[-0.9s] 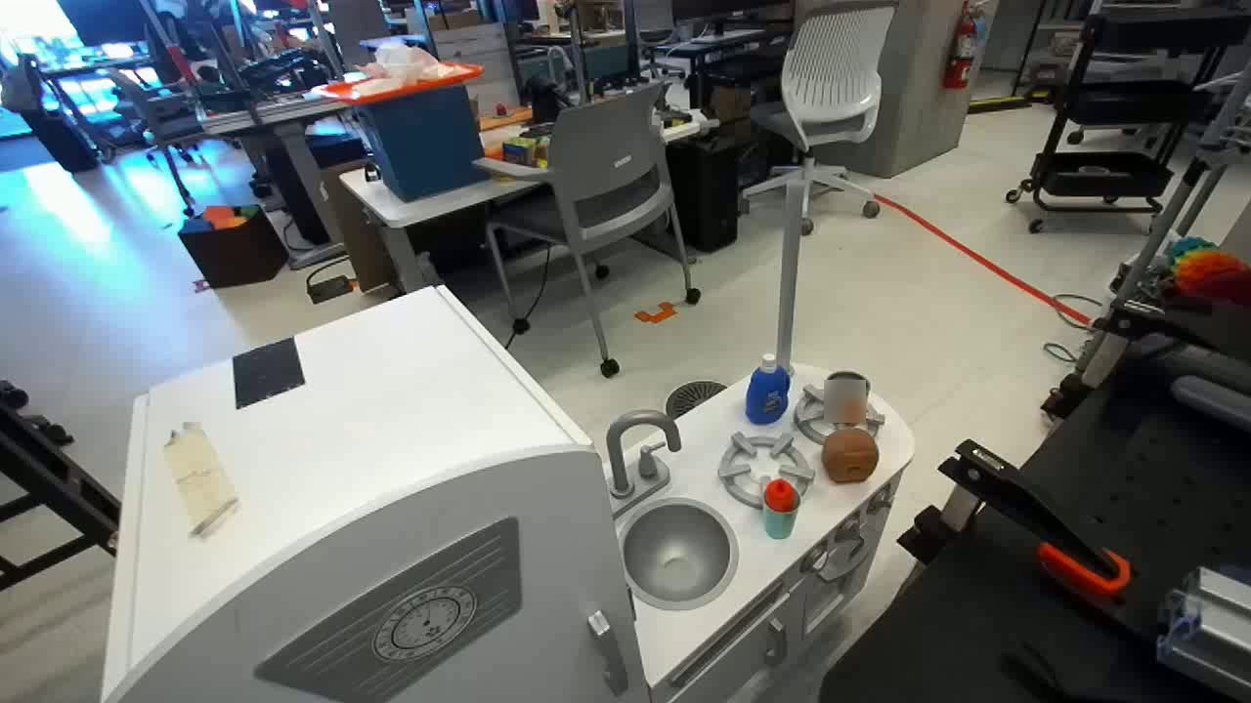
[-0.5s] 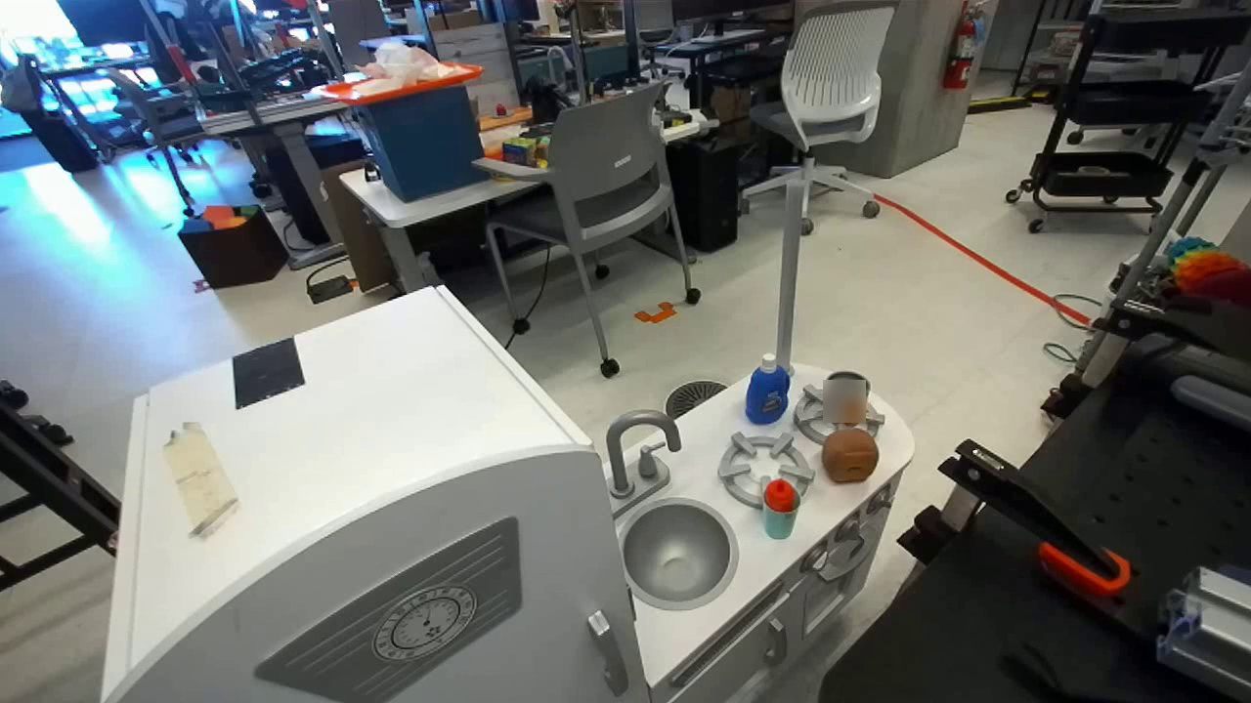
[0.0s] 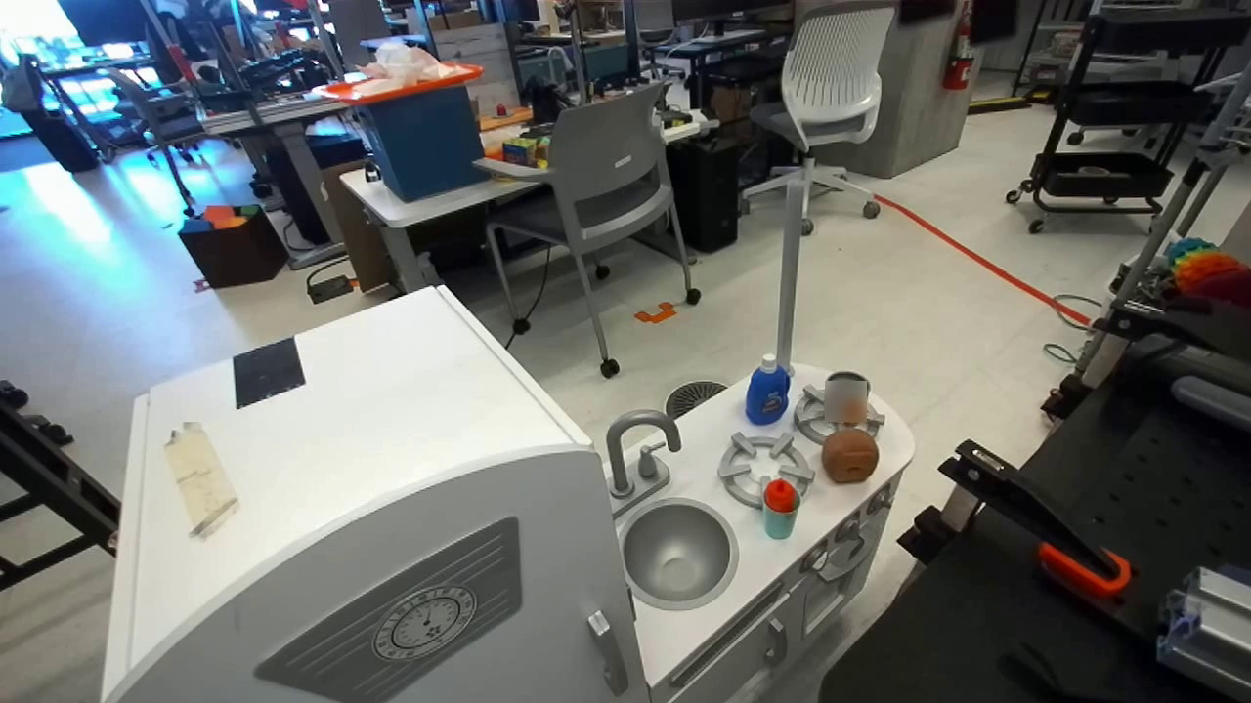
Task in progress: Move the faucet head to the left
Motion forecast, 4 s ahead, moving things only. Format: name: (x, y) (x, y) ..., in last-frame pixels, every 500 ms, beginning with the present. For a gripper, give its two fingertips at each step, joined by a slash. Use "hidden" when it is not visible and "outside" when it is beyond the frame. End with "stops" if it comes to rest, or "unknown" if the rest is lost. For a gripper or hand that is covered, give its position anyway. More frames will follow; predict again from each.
gray toy faucet: (641, 451) (641, 451) (641, 451) (641, 451) (641, 451) (634, 458) (622, 463) stops
gripper: (988, 48)/(927, 33) (847, 307)/(781, 338) (773, 377)/(721, 412) (699, 408)/(662, 450) (677, 426)/(654, 475) (656, 449)/(638, 502) (648, 469)/(628, 524) (640, 486)/(603, 535) (657, 447)/(597, 479)

